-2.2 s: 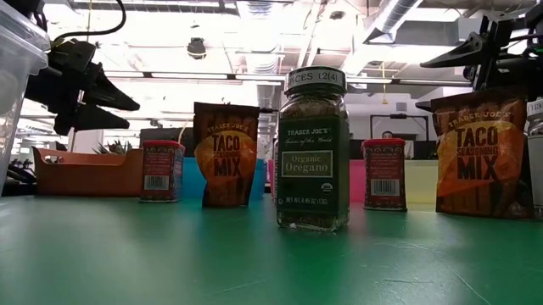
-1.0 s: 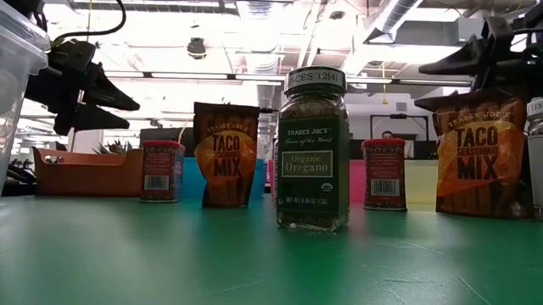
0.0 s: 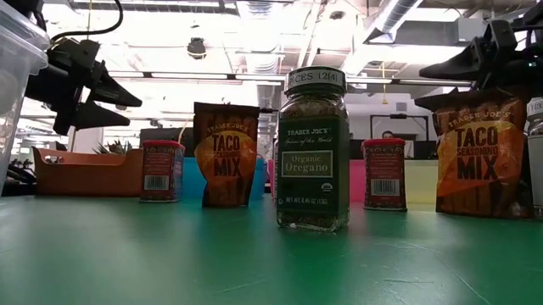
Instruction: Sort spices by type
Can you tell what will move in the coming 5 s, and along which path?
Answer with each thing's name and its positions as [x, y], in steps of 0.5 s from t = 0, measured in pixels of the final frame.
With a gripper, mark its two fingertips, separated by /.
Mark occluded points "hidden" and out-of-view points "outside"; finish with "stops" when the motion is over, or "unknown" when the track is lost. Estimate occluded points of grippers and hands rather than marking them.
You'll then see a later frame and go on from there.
robot's left gripper: [130, 120]/[140, 106] [138, 97]/[145, 82] [150, 66]/[157, 55] [162, 76]/[171, 71] [160, 70]/[169, 63] [158, 73]/[168, 66] [158, 74]/[168, 66] [157, 77]/[168, 69] stops
robot's right gripper: [419, 76]/[415, 103] [414, 76]/[412, 97] [378, 89]/[377, 98] [330, 75]/[317, 81] [308, 118]/[292, 116] [304, 148]/[285, 145] [293, 150]/[283, 148] [295, 95]/[290, 97] [296, 138]/[298, 137] [295, 154]/[297, 153] [307, 129]/[309, 130]

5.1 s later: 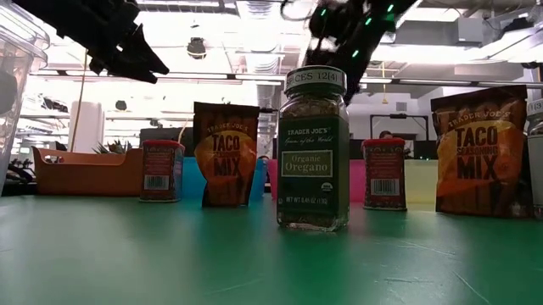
spice jar with white label: [540, 159] [540, 159] [540, 159] [540, 159] [540, 159] [540, 159] [540, 159] [536, 152] [515, 116] [459, 98] [402, 101]
robot's left gripper: [157, 80]/[167, 73] [159, 77]/[169, 70] [164, 69]/[173, 62] stops
robot's right gripper: [320, 118]/[322, 122] [416, 60]/[416, 75] [509, 84]/[500, 89] outside outside outside outside outside outside [467, 84]/[467, 85] [358, 89]/[361, 92]

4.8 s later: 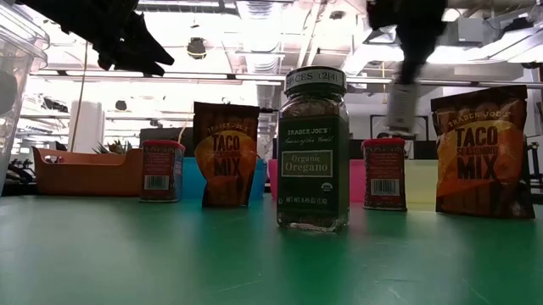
Trader Joe's taco seasoning pouch: [482, 153] [482, 153] [482, 153] [482, 153] [482, 153] [482, 153] [482, 153] [468, 129] [449, 132] [431, 143] [420, 157]
robot's left gripper: [164, 72]/[173, 64] [165, 71]/[173, 63] [164, 73]/[173, 64] [162, 75]/[171, 67] [161, 77]/[170, 69] [160, 79]/[169, 70] [159, 81]/[168, 72] [159, 80]/[168, 72] [159, 80]/[168, 72] [159, 81]/[167, 73] [157, 83]/[165, 76]
robot's right gripper: [396, 84]/[399, 88] [335, 132]/[336, 131] [323, 154]/[324, 151] [338, 102]/[338, 105] [404, 55]/[397, 72] [442, 88]/[436, 99] [447, 115]/[442, 121] [430, 91]/[430, 92] [398, 68]/[398, 68] [389, 96]/[390, 96] [403, 140]/[403, 140]

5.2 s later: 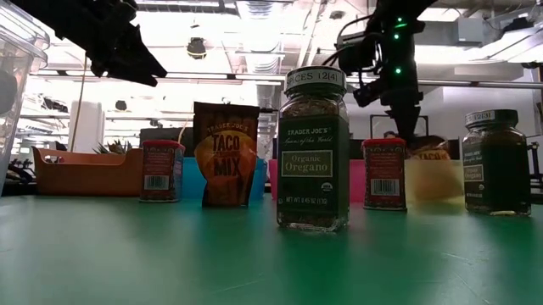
robot's left gripper: [157, 83]/[165, 76] [157, 83]/[165, 76] [157, 83]/[165, 76] [157, 83]/[165, 76] [157, 84]/[165, 76] [156, 85]/[165, 77] [159, 81]/[168, 72] [165, 72]/[173, 63] stops
robot's right gripper: [404, 147]/[404, 147] [404, 141]/[404, 141] [402, 141]/[402, 140] [397, 141]/[398, 140] [399, 140]/[401, 136] [424, 98]/[428, 96] [518, 37]/[527, 51] outside outside outside outside

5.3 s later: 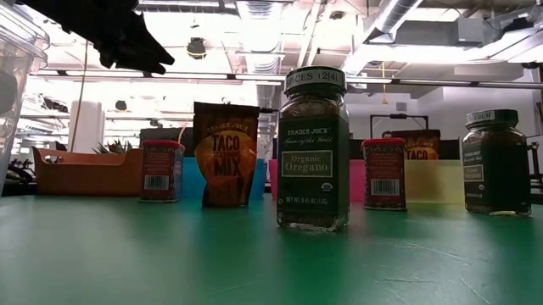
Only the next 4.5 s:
Trader Joe's taco seasoning pouch: [417, 165] [417, 165] [417, 165] [417, 165] [417, 165] [419, 172] [424, 188] [426, 195] stops
Trader Joe's taco seasoning pouch: hidden hidden hidden hidden [455, 68] [431, 100] [438, 120] [448, 137] [458, 151] [469, 164]
robot's right gripper: outside outside outside [540, 49]/[539, 49] [459, 50]/[459, 50] [432, 95]/[432, 94] [438, 108]/[437, 108] [474, 125]/[474, 125] [484, 133]/[481, 132] [452, 116]/[445, 113]

